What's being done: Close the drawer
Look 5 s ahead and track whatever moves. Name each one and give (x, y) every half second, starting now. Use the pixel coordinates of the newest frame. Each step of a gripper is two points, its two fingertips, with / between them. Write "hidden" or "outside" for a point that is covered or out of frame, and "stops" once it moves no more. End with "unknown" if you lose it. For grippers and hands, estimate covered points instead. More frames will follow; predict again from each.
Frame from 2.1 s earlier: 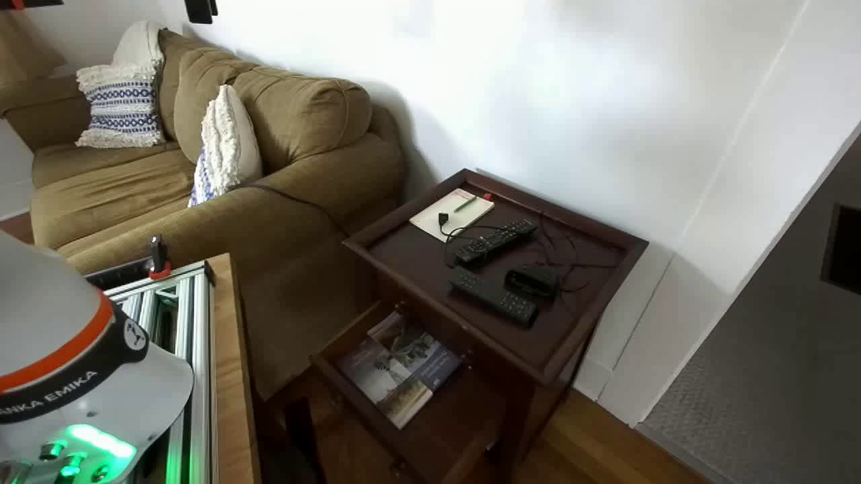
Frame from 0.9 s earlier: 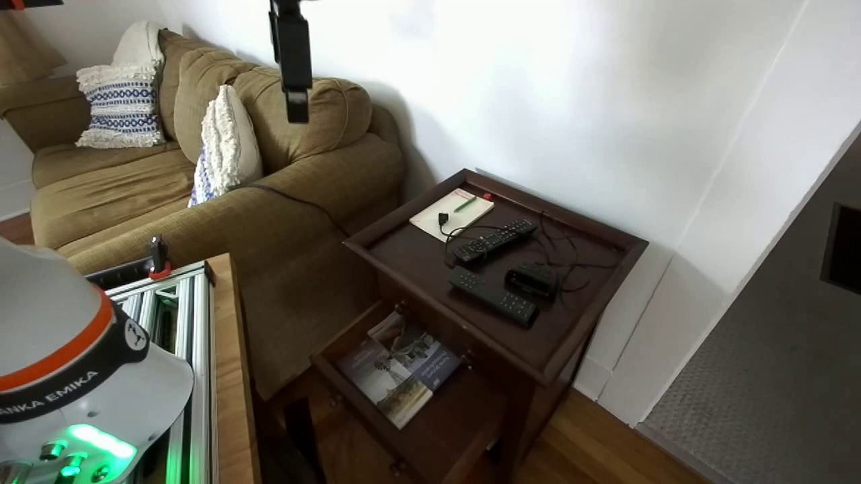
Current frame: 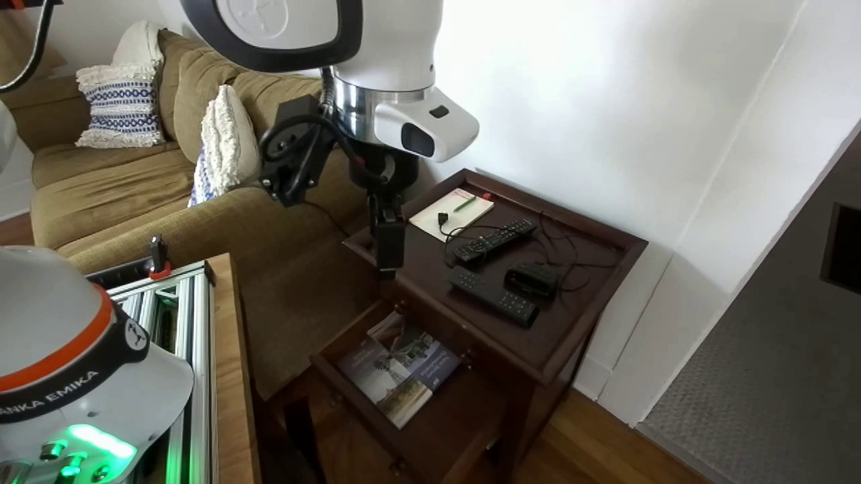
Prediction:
gripper: (387, 277)/(379, 231) (391, 269)/(381, 225) (407, 276)/(395, 233) (417, 354)/(404, 307) (417, 434)/(408, 380) outside/(385, 434) outside/(384, 438) outside/(385, 483) outside outside outside

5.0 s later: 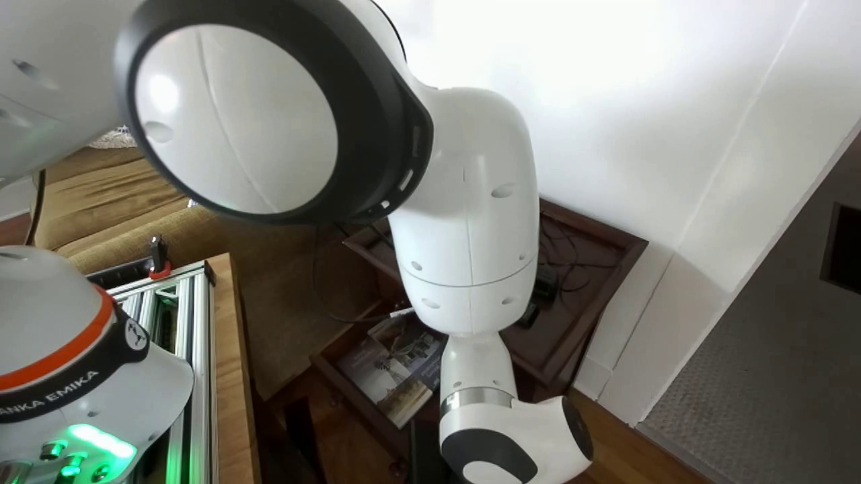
dark wooden drawer: (412, 390) (412, 390) (412, 390) (412, 390) (414, 387) (421, 381) (428, 374) stops
gripper: outside outside outside outside (396, 465)/(396, 464) (408, 429)/(408, 428) (428, 362)/(428, 362) (422, 365)/(422, 365) (405, 384)/(405, 384) (392, 422)/(392, 422) (392, 416)/(392, 415)

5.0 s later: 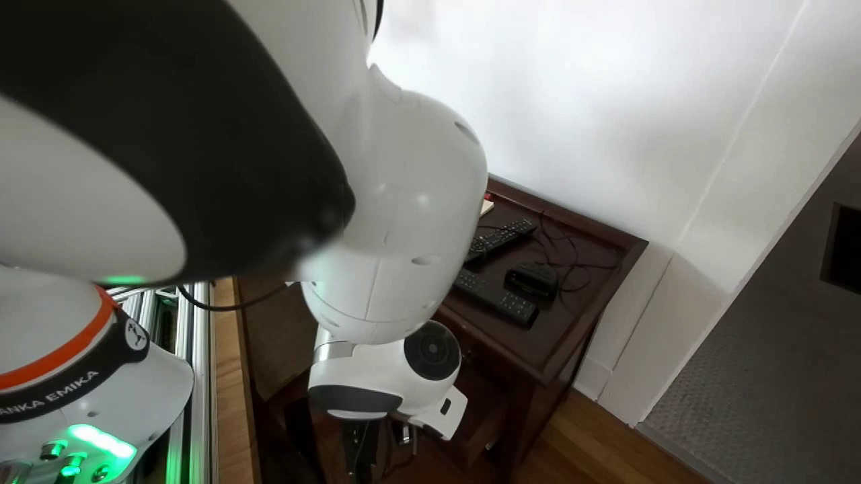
dark wooden drawer: (430, 372) (431, 372) (435, 368) (454, 344) (464, 333) stops
gripper: (392, 416)/(392, 415) (401, 409)/(401, 409) (404, 406)/(404, 405) (419, 390)/(419, 389) (431, 363)/(431, 363) (432, 362)/(432, 362) (438, 350)/(437, 350) (439, 352)/(438, 352) (442, 345)/(441, 345) (440, 359)/(440, 359) (413, 365)/(413, 364)

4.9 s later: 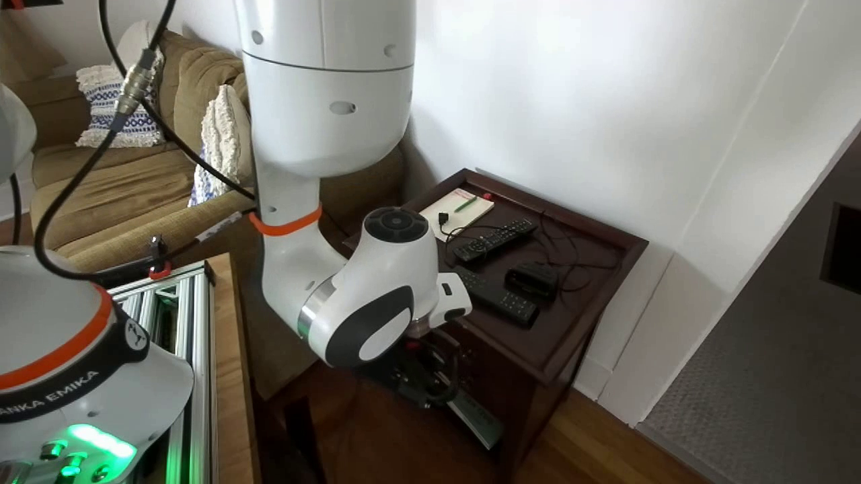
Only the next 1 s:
gripper: (415, 369)/(415, 368) (403, 333)/(388, 325) (433, 295)/(394, 275)

